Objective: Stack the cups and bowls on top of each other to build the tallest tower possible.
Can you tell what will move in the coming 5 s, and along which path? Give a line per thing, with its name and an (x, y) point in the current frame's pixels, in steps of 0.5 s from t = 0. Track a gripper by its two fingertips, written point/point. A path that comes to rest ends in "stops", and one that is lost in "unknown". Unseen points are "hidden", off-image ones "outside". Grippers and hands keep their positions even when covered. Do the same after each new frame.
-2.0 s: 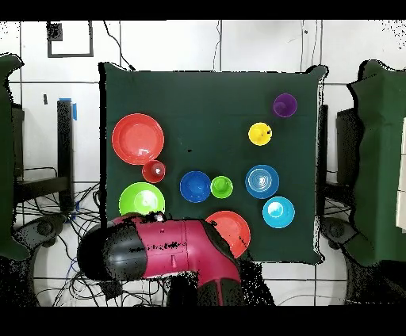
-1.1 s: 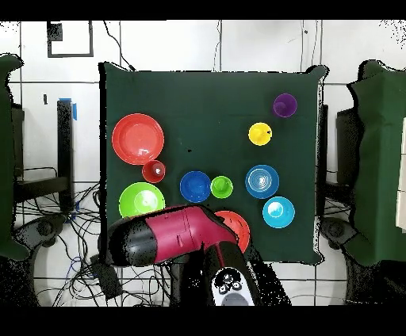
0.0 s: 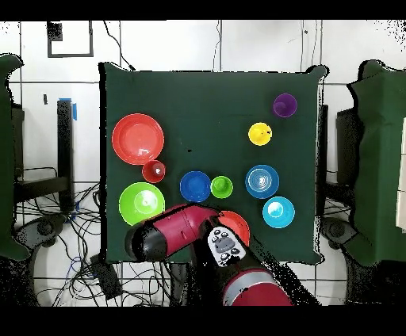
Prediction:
gripper: (152, 228)/(163, 221) (150, 228)/(161, 220) (147, 223)/(157, 215) (139, 212)/(149, 205) (129, 189)/(140, 182) (121, 178)/(132, 172) (116, 171)/(127, 164) (116, 170)/(126, 164) (117, 176)/(128, 169) (117, 175)/(128, 168) (115, 173)/(125, 166)

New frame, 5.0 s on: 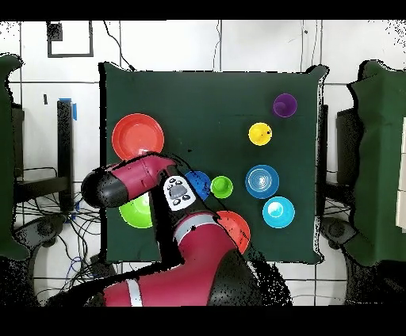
gripper: (115, 173)/(125, 166) (107, 171)/(116, 164) (106, 173)/(115, 164) (109, 168)/(117, 159) (113, 162)/(120, 152) (115, 157)/(122, 147) (116, 153)/(123, 143) (117, 156)/(124, 146) (118, 160)/(124, 151) stops

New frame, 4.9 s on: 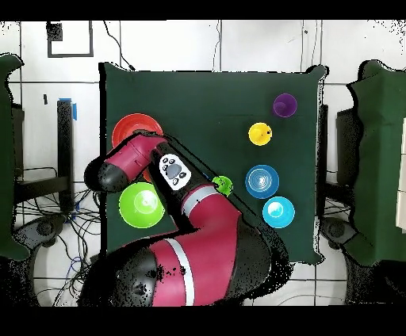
large red bowl: (138, 139) (138, 139) (138, 139) (138, 139) (134, 141) (134, 141) (133, 138) (133, 133) (133, 131) (133, 129) (141, 128)
gripper: (118, 163)/(125, 153) (118, 163)/(124, 154) (118, 164)/(125, 155) (118, 165)/(125, 156) (121, 160)/(122, 159) (121, 160)/(122, 159) (119, 156)/(120, 155) (118, 151)/(118, 151) (118, 149)/(118, 149) (119, 148)/(119, 148) (123, 142)/(123, 142)

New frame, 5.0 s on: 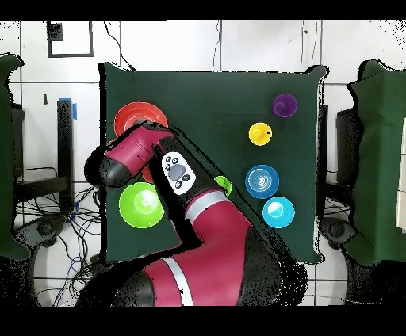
large red bowl: (141, 128) (143, 126) (150, 121) (155, 115) (157, 113) (162, 107) (174, 100) (187, 101) (195, 105) (200, 113) (206, 123)
gripper: (124, 142)/(124, 142) (126, 140)/(126, 140) (133, 134)/(133, 134) (137, 129)/(137, 129) (138, 127)/(138, 127) (142, 119)/(142, 119) (154, 113)/(154, 113) (166, 113)/(166, 113) (174, 116)/(174, 116) (179, 123)/(179, 123) (186, 134)/(186, 134)

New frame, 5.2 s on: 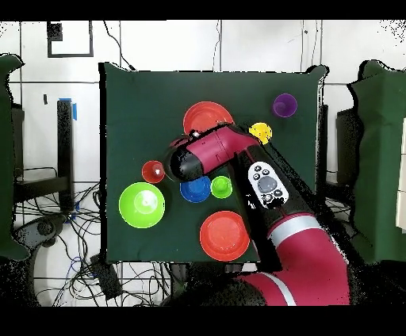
large red bowl: (209, 127) (214, 132) (213, 134) (211, 138) (208, 138) (203, 138) stops
gripper: (189, 138)/(189, 138) (194, 143)/(194, 143) (193, 146)/(193, 146) (191, 150)/(191, 150) (188, 151)/(188, 151) (184, 151)/(185, 150) (178, 156)/(187, 149) (178, 155)/(187, 147) (176, 147)/(186, 140) (172, 145)/(182, 137) (167, 144)/(177, 137)

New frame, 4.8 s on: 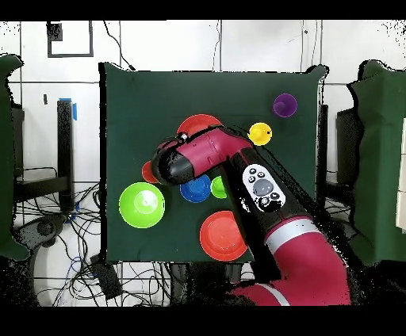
gripper: (171, 144)/(181, 137) (164, 145)/(174, 137) (159, 148)/(169, 140) (158, 153)/(168, 145) (158, 157)/(168, 149) (157, 162)/(167, 153) (154, 164)/(163, 155) (151, 165)/(160, 156) (149, 169)/(158, 161) stops

